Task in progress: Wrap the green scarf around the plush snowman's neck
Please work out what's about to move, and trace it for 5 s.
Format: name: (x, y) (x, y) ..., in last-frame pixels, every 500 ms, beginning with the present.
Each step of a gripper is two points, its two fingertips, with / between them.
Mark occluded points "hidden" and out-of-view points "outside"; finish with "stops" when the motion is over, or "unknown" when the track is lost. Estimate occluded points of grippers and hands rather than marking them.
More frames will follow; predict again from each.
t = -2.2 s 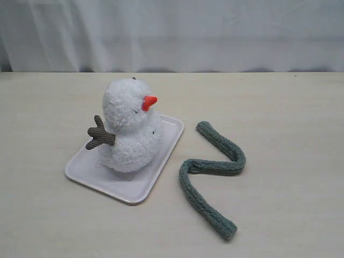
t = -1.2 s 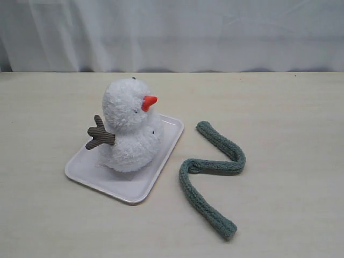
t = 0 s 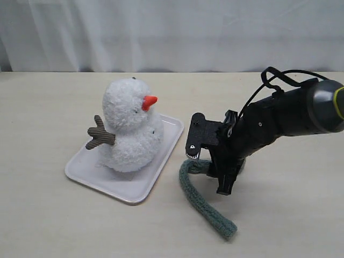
green scarf: (212, 177) (212, 177) (212, 175) (219, 136) (226, 96) (189, 93) (154, 102) (142, 107) (134, 105) (127, 107) (123, 112)
robot's right gripper: (211, 175)/(214, 149) (213, 172)/(216, 146) (213, 165)/(214, 154) (210, 135)/(210, 132) (230, 48)/(231, 44) (184, 13)/(185, 8) (136, 53)/(135, 49) (115, 58)/(114, 56) (129, 61)/(127, 59) (123, 51)/(122, 49) (115, 60)/(114, 58)

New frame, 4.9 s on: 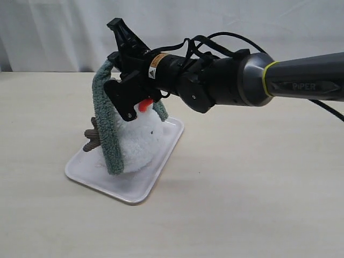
green scarf: (124, 111) (123, 116) (124, 118) (125, 119) (126, 117) (127, 116) (127, 115) (127, 116) (128, 119) (128, 122) (128, 126)
white plush snowman: (128, 128) (128, 129) (129, 129) (130, 128) (130, 128) (130, 128) (131, 128) (131, 128) (132, 128) (134, 128) (136, 128)
robot's right gripper: (115, 60)/(114, 57) (116, 69)/(114, 67) (122, 71)/(121, 69) (125, 85)/(117, 51) (133, 89)/(134, 54) (137, 54)/(153, 32) (115, 85)/(132, 79) (99, 83)/(123, 77) (99, 86)/(125, 81) (84, 98)/(107, 91) (92, 111)/(112, 101)

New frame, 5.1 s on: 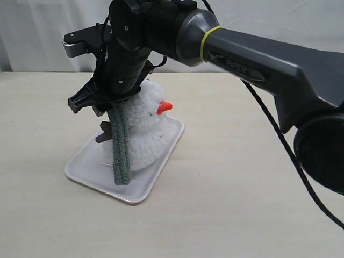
green scarf: (128, 126) (130, 126) (127, 126) (127, 126) (127, 126) (129, 126) (131, 129) (132, 130) (132, 131) (133, 133) (132, 135)
robot's right gripper: (97, 113)/(117, 102) (97, 110)/(121, 95) (82, 74)/(95, 68) (88, 85)/(90, 83) (93, 127)/(102, 122) (113, 117)/(115, 116) (125, 143)/(127, 141) (97, 103)/(99, 102) (102, 91)/(104, 90) (105, 110)/(107, 109) (103, 95)/(106, 94)

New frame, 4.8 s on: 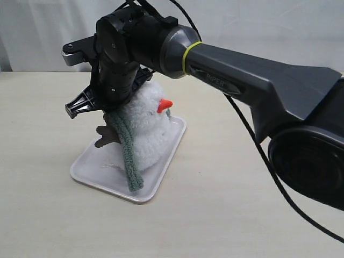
green scarf: (133, 135) (132, 135) (133, 136) (134, 138) (134, 138) (134, 138) (134, 138) (134, 138) (134, 138) (134, 138) (141, 135)
robot's right gripper: (106, 111)/(108, 111) (112, 93)/(114, 92) (115, 119)/(117, 117) (125, 133)/(127, 132) (99, 82)/(101, 80) (106, 99)/(108, 98) (110, 90)/(112, 89) (129, 105)/(144, 97) (134, 180)/(158, 167) (129, 183)/(145, 175) (166, 163)/(167, 162)

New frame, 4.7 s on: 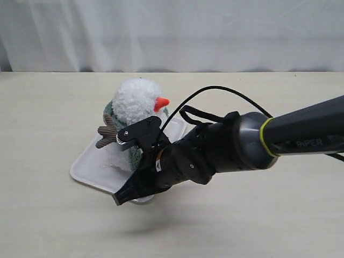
green scarf: (134, 138) (146, 133) (148, 133) (143, 137) (141, 139) (141, 139) (140, 139) (135, 140) stops
robot's right gripper: (140, 182)/(142, 181) (196, 157)/(197, 155) (186, 155)/(188, 153) (174, 171)/(196, 150) (132, 227)/(147, 200) (131, 218)/(142, 194) (131, 200)/(134, 194) (95, 199)/(97, 197) (84, 176)/(103, 162) (182, 109)/(204, 102) (188, 125)/(206, 126)

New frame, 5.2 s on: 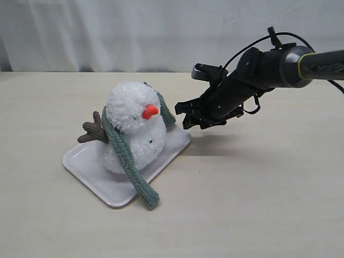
green scarf: (134, 141) (134, 141) (135, 149) (146, 156) (185, 134) (184, 136) (183, 138) (183, 138) (176, 139) (176, 135) (178, 130)
white plush snowman: (132, 129) (132, 129) (131, 140) (145, 143) (188, 124) (186, 126) (184, 128) (184, 128) (178, 129) (180, 126) (184, 123)
white rectangular tray: (127, 159) (127, 159) (128, 172) (140, 173) (184, 152) (182, 153) (180, 155) (180, 155) (175, 156) (178, 153) (183, 149)
robot's right gripper: (183, 125)/(200, 126) (182, 135)/(198, 135) (185, 142)/(190, 142) (200, 144)/(204, 145) (244, 146)/(247, 147) (239, 154)/(246, 158) (234, 140)/(254, 144) (235, 149)/(250, 146) (230, 150)/(239, 148) (237, 161)/(241, 162) (241, 168)/(245, 169)

